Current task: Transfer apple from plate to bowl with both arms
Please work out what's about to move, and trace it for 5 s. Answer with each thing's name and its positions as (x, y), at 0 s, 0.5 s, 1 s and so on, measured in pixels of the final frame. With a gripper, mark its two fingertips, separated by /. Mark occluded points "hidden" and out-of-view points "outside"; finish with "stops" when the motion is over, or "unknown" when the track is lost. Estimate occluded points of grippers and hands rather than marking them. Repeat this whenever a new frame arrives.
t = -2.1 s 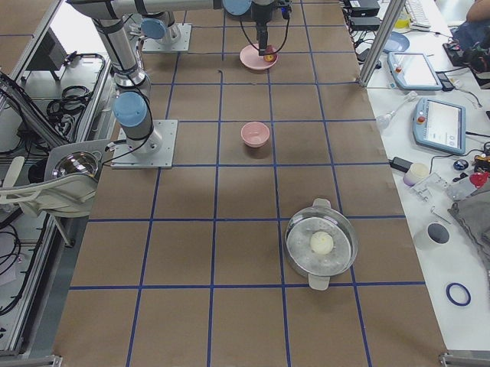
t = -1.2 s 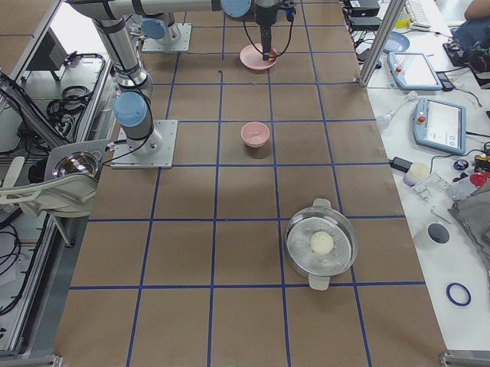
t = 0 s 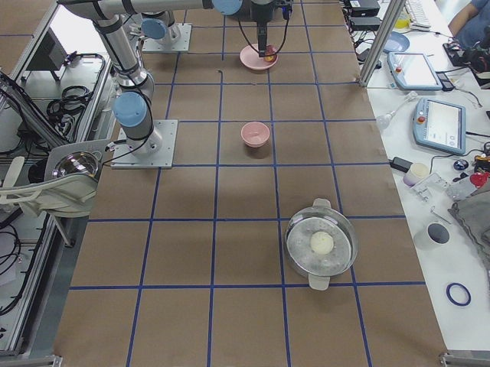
red-yellow apple: (269, 54) (269, 54) (269, 54) (269, 54) (269, 54) hidden hidden (269, 51) (269, 43) (269, 36) (269, 32)
small pink bowl: (255, 135) (255, 135) (255, 135) (255, 135) (255, 135) (255, 135) (255, 135) (255, 134) (257, 133) (258, 132) (256, 120)
robot's left gripper: outside outside outside (275, 12)/(277, 23) (274, 32)/(275, 43) (271, 41)/(273, 52) (272, 46)/(274, 57) (271, 50)/(273, 58) (273, 41)/(275, 49) (273, 32)/(274, 40) (273, 23)/(274, 32)
robot's right gripper: (261, 41)/(262, 57) (258, 40)/(258, 56) (258, 41)/(258, 56) (259, 42)/(259, 57) (263, 59)/(264, 72) (268, 102)/(270, 119) (262, 129)/(264, 146) (258, 138)/(260, 154) (256, 145)/(257, 153) (259, 143)/(259, 144) (259, 114)/(259, 115)

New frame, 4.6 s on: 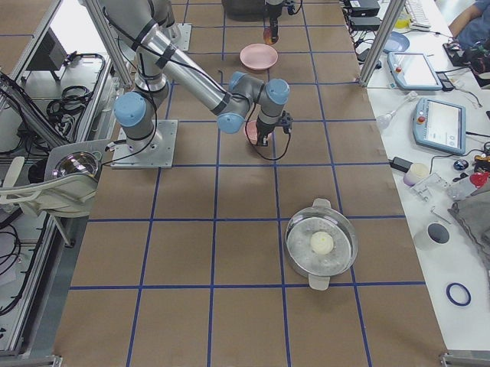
red-yellow apple: (269, 35) (269, 32) (269, 28) (269, 25) hidden hidden hidden (252, 87) (251, 91) stops
small pink bowl: (258, 132) (255, 119) (252, 105) (250, 95) stops
robot's left gripper: (272, 31)/(274, 39) (273, 23)/(274, 31) (273, 22)/(274, 31) (273, 23)/(273, 32) (269, 28)/(270, 37) (260, 49)/(262, 57) (254, 74)/(257, 83) (256, 83)/(258, 92) (254, 85)/(256, 94) (254, 78)/(257, 90) (260, 49)/(262, 61)
robot's right gripper: (259, 141)/(259, 142) (259, 111)/(259, 112) (251, 103)/(251, 104) (251, 102)/(250, 107) (263, 94)/(262, 109) (271, 86)/(270, 102) (273, 94)/(269, 111) (273, 97)/(269, 113) (273, 97)/(269, 114) (273, 97)/(269, 114) (274, 92)/(270, 108)

